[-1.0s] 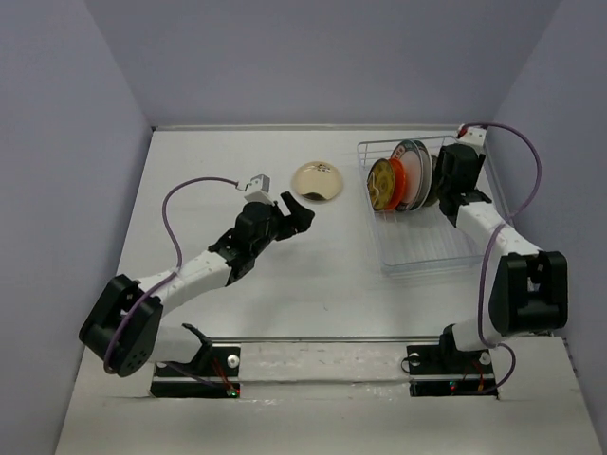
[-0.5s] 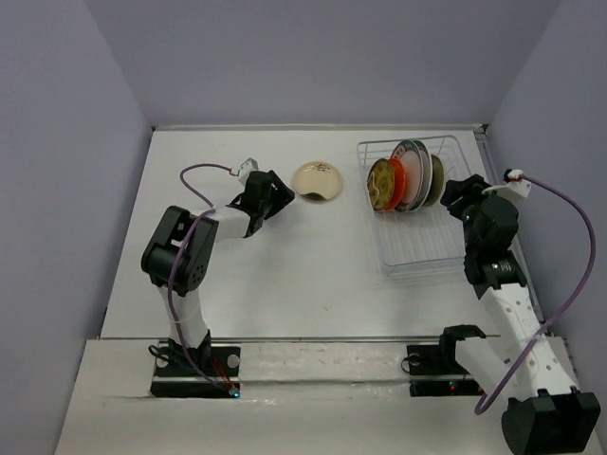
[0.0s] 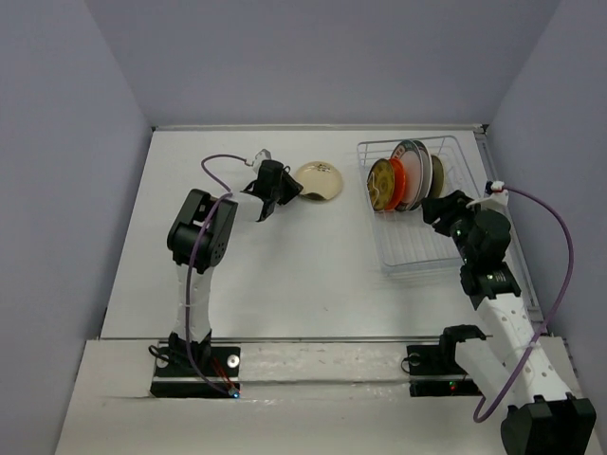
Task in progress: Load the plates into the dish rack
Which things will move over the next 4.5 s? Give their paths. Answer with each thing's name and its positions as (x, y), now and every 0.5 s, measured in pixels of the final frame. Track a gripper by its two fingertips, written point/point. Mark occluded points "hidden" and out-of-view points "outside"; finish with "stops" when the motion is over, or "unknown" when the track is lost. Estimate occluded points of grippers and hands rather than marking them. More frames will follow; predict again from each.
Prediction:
cream plate with dark patch: (318, 181) (327, 198) (335, 215) (356, 197) (445, 146) (457, 147) (447, 165) (445, 176) stops
robot's left gripper: (298, 190)/(302, 187) (292, 200)/(292, 200) (314, 216)/(314, 216) (294, 216)/(314, 214) (256, 220)/(280, 230) (253, 225)/(277, 237) (252, 225)/(276, 236) (252, 225)/(276, 236) (249, 221)/(275, 229) (233, 209)/(262, 212)
robot's right gripper: (422, 198)/(434, 203) (402, 197)/(419, 201) (345, 206)/(364, 206) (379, 184)/(379, 184) (504, 120)/(504, 120) (478, 130)/(478, 130) (465, 151)/(465, 151) (454, 163)/(475, 161) (463, 115)/(496, 126) (439, 181)/(466, 179)

